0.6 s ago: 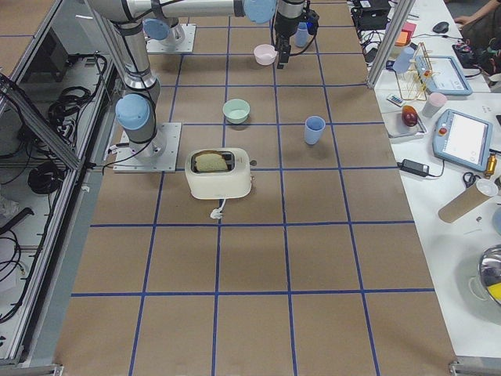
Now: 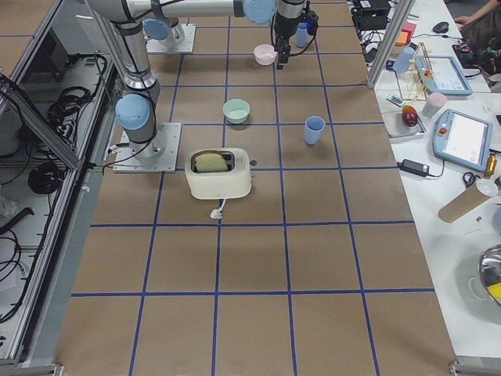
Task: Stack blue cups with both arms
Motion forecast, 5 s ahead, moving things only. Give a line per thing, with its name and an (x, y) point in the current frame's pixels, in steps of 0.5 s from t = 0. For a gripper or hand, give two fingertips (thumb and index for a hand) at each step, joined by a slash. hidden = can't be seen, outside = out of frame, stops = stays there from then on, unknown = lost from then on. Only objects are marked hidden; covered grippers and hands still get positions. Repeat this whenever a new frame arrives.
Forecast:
blue cup: (301, 34) (301, 34) (301, 34) (301, 34) (301, 34) (301, 34) (301, 34) (300, 43) (298, 55) (295, 62) (292, 69)
right gripper: (280, 69)/(284, 63) (280, 69)/(284, 63) (280, 70)/(284, 63) (281, 71)/(285, 65) (283, 74)/(287, 67) (293, 88)/(296, 81) (317, 122)/(319, 114) (323, 139)/(324, 131) (319, 143)/(321, 137) (318, 140)/(321, 134) (318, 136)/(320, 131)
left gripper: outside outside outside outside outside outside (304, 34)/(305, 28) (303, 43)/(305, 37) (302, 54)/(303, 48) (301, 53)/(299, 47) (300, 53)/(295, 46)

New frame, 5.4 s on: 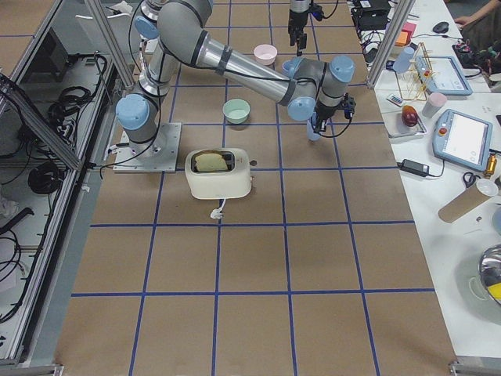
blue cup: (315, 127) (305, 93) (296, 60) (291, 51) (287, 53) (290, 56) (293, 58) (293, 61) (291, 64) stops
right gripper: (318, 133)/(320, 129) (306, 99)/(309, 95) (294, 64)/(297, 60) (288, 55)/(291, 51) (285, 57)/(288, 52) (287, 59)/(290, 54) (290, 60)/(293, 56) (292, 63)/(295, 58) (295, 66)/(298, 59) (295, 69)/(297, 62) (287, 74)/(290, 67)
human hand: (459, 23)/(453, 21) (459, 23)/(453, 21) (459, 23)/(453, 21) (452, 26)/(445, 23) (443, 30)/(433, 25) stops

